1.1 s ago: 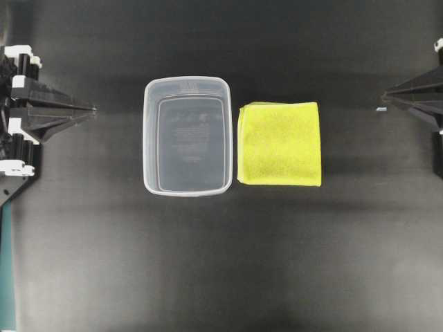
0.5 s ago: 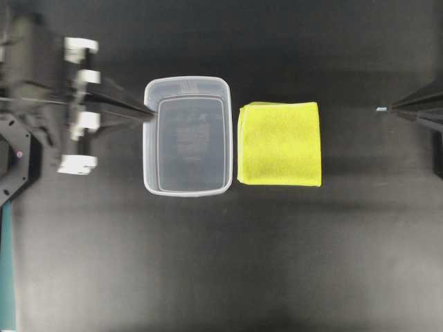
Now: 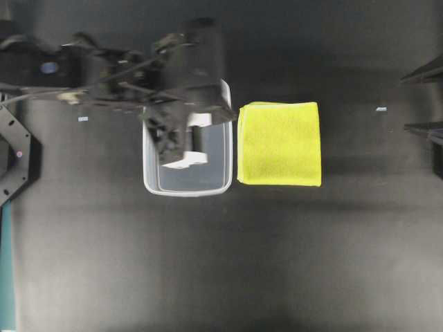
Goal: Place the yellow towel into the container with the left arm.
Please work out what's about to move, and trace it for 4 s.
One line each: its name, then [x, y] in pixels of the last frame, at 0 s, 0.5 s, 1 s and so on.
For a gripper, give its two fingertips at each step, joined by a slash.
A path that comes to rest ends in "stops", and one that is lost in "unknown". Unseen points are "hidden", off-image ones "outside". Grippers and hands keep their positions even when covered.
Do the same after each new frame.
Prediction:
yellow towel: [280, 144] [280, 144] [280, 144] [280, 145] [277, 143] [236, 128] [193, 127] [189, 130] [189, 138]
robot's left gripper: [233, 109]/[234, 114] [279, 92]/[281, 143] [285, 115]/[284, 158] [283, 127]/[282, 159] [289, 137]/[289, 144] [236, 102]/[235, 111] [195, 113]/[194, 121] [193, 110]/[193, 119] [193, 89]/[194, 134]
robot's right gripper: [411, 129]/[406, 72] outside/[439, 55] outside/[442, 47] outside outside outside outside outside outside

